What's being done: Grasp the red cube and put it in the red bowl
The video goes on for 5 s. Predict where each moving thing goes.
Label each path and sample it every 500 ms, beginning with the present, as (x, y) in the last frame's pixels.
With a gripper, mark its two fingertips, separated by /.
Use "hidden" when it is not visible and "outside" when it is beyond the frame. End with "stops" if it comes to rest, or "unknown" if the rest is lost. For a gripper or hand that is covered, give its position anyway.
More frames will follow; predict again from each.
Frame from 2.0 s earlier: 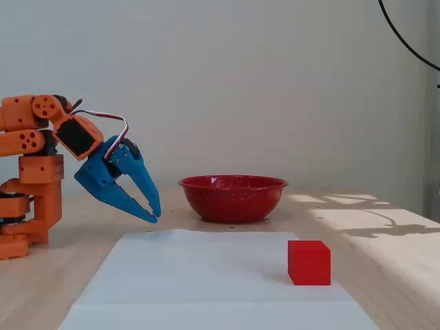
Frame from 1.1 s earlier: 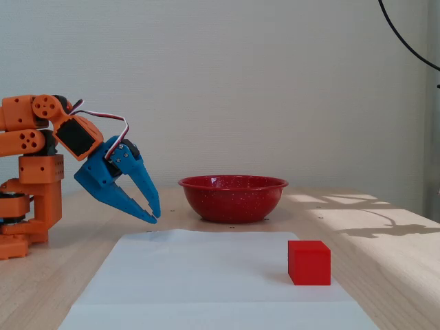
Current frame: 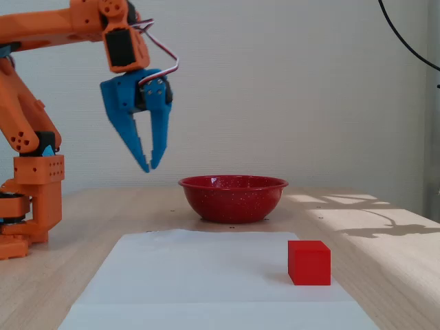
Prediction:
red cube: (309, 263) (309, 263) (309, 263) (309, 263) (309, 263) (309, 263) (309, 263) (309, 263) (300, 245) (282, 201) (255, 150)
blue gripper: (148, 172)/(153, 168) (189, 163)/(196, 159) (223, 177)/(231, 174) (241, 197)/(271, 191) (247, 225)/(324, 207) (266, 246)/(360, 209) (267, 272)/(365, 235) (278, 279)/(357, 252) (274, 262)/(328, 252) (261, 217)/(307, 209) (239, 166)/(278, 159)

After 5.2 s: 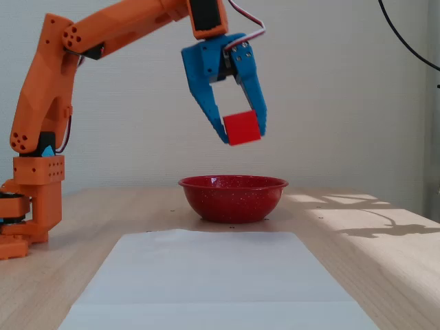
red cube: (242, 128) (224, 122) (211, 124) (217, 146) hidden hidden hidden hidden hidden hidden hidden
blue gripper: (227, 143)/(263, 135) (212, 136)/(241, 126) (202, 137)/(225, 126) (207, 167)/(228, 156) (202, 171)/(222, 163) (201, 120)/(209, 114) (195, 127)/(199, 121) (187, 168)/(189, 161) (176, 187)/(178, 181) (165, 206)/(167, 201) (156, 222)/(159, 217)

